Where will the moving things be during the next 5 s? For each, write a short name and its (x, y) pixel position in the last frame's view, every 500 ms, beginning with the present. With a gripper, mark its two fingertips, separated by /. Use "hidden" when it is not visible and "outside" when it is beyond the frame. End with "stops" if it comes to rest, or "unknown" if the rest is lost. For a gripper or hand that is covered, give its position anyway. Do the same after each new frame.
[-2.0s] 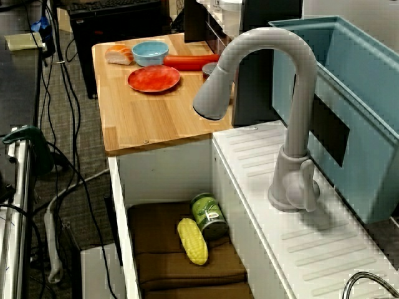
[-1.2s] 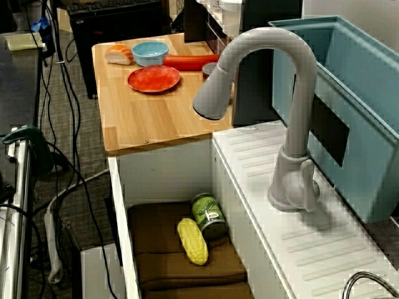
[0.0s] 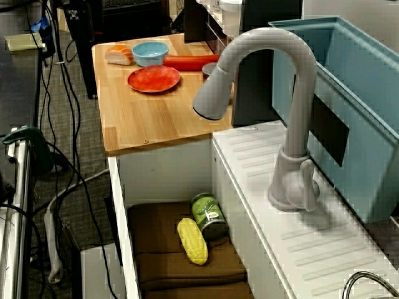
black robot gripper: (80, 39)/(88, 31) (107, 36)/(115, 27) (117, 35)/(124, 26) (116, 21)/(123, 13) (115, 19)/(123, 11) (117, 26)/(126, 18) (125, 39)/(134, 30) (135, 50)/(142, 40) (139, 58)/(144, 48) (134, 63)/(139, 52) (135, 60)/(140, 49)

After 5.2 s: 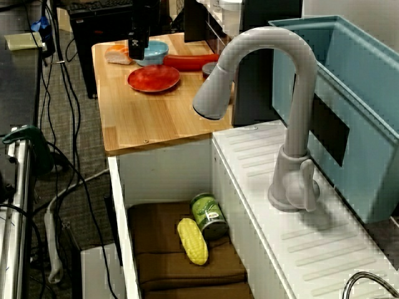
light blue bowl: (150, 53) (150, 53) (150, 53) (150, 53) (150, 53) (150, 53) (149, 52) (148, 49) (147, 38) (142, 27) (134, 25)
black robot gripper: (137, 59)/(142, 47) (141, 54)/(145, 43) (144, 59)/(148, 47) (147, 63)/(150, 51) (149, 65)/(151, 54) (149, 64)/(151, 58) (148, 63)/(150, 59) (148, 57)/(149, 53) (146, 45)/(147, 41) (141, 34)/(142, 30) (132, 29)/(133, 26)

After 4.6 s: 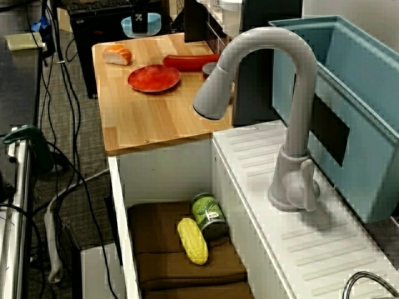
light blue bowl: (141, 26) (132, 24) (128, 28) (129, 40) (131, 52) (134, 65) (142, 83) (151, 101) (156, 110) (158, 116) (158, 116)
black robot gripper: (140, 32)/(141, 28) (130, 28)/(131, 25) (124, 32)/(126, 29) (125, 48)/(127, 44) (126, 64)/(128, 59) (128, 80)/(130, 75) (137, 98)/(138, 93) (145, 117)/(147, 111) (150, 124)/(152, 118) (152, 128)/(156, 118) (146, 117)/(150, 101)

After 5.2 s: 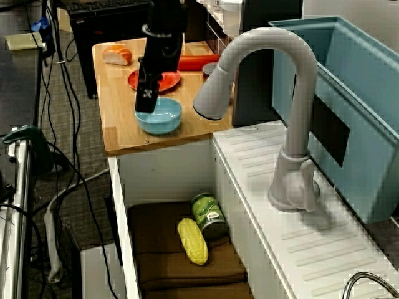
black robot gripper: (144, 111)/(147, 94) (137, 92)/(134, 79) (132, 60)/(118, 55) (133, 57)/(116, 51) (132, 56)/(113, 50) (138, 63)/(128, 51) (142, 72)/(142, 56) (142, 75)/(138, 60) (141, 79)/(133, 63) (140, 82)/(129, 67) (131, 80)/(118, 65)

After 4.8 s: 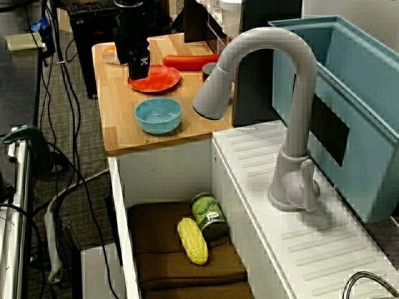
light blue bowl: (158, 116) (158, 116) (158, 116) (158, 116) (158, 116) (158, 116) (158, 116) (158, 116) (158, 116) (165, 118) (166, 119)
black robot gripper: (138, 78)/(125, 63) (121, 84)/(108, 68) (115, 94)/(100, 76) (122, 91)/(106, 76) (126, 90)/(111, 77) (126, 91)/(115, 81) (123, 89)/(120, 88) (130, 103)/(126, 101) (132, 111)/(128, 109) (135, 119)/(132, 117) (129, 113)/(125, 111)

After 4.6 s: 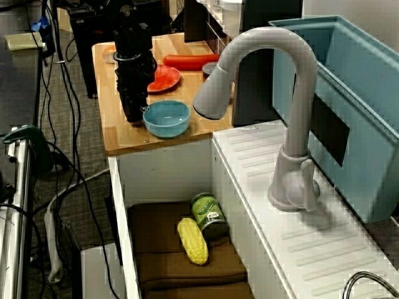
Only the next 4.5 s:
black robot gripper: (136, 120)/(132, 118) (127, 111)/(123, 109) (118, 102)/(114, 99) (116, 105)/(112, 102) (119, 117)/(115, 114) (125, 126)/(121, 124) (140, 133)/(136, 131) (157, 140)/(152, 139) (164, 149)/(159, 148) (168, 160)/(163, 159)

